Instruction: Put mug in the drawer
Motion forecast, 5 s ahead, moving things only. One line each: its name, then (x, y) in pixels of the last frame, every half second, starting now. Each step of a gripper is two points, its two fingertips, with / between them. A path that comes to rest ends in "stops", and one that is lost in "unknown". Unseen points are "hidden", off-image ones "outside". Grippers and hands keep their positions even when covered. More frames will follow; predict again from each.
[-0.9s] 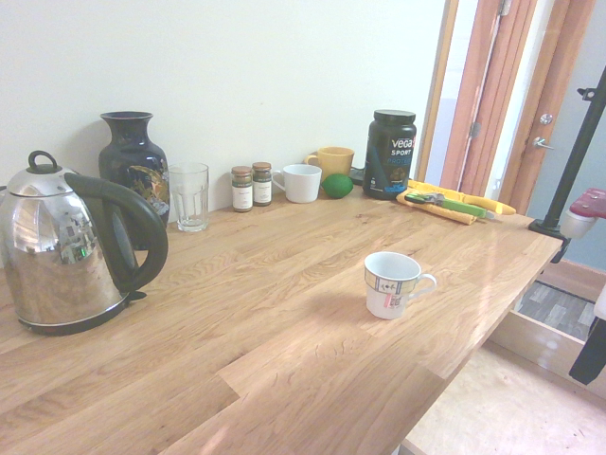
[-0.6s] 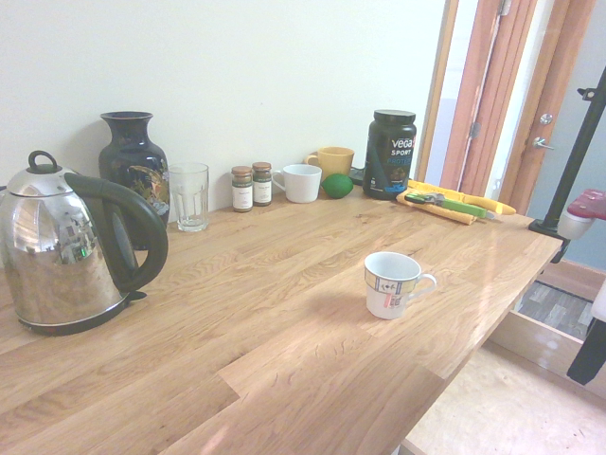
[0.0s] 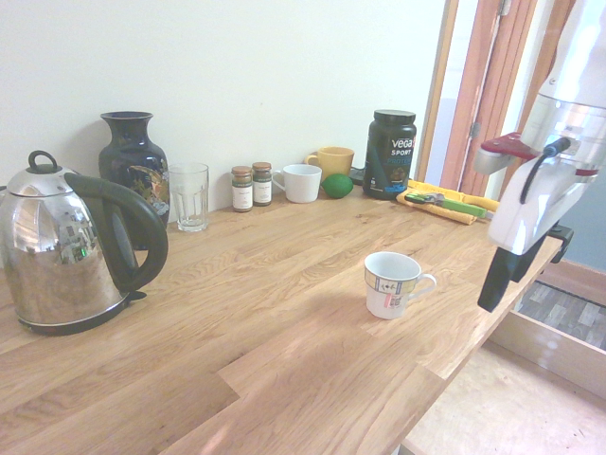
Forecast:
white patterned mug: (393, 284) (393, 284) (393, 284) (393, 284) (406, 289) (409, 290) (411, 293) (413, 297) (421, 295) (439, 285) (486, 272)
robot gripper: (486, 308)/(514, 279) (407, 282)/(442, 255) (369, 289)/(404, 264) (365, 321)/(402, 293) (377, 332)/(415, 301) (379, 337)/(416, 306) (387, 335)/(411, 311) (395, 332)/(407, 317) (401, 319)/(410, 309) (421, 298)/(430, 288) (469, 285)/(477, 275)

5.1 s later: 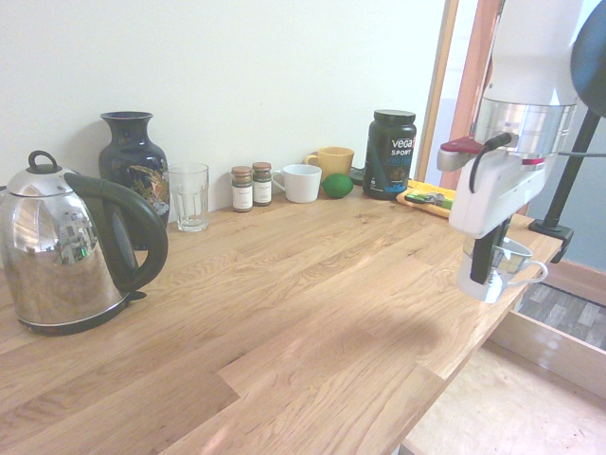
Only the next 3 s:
white patterned mug: (495, 269) (584, 302) (595, 375) (585, 410) (579, 432) stops
robot gripper: (478, 282)/(487, 273) (581, 318)/(589, 309) (591, 394)/(599, 384) (576, 428)/(584, 417) (566, 449)/(574, 439) (564, 453)/(574, 439) (562, 453)/(577, 437)

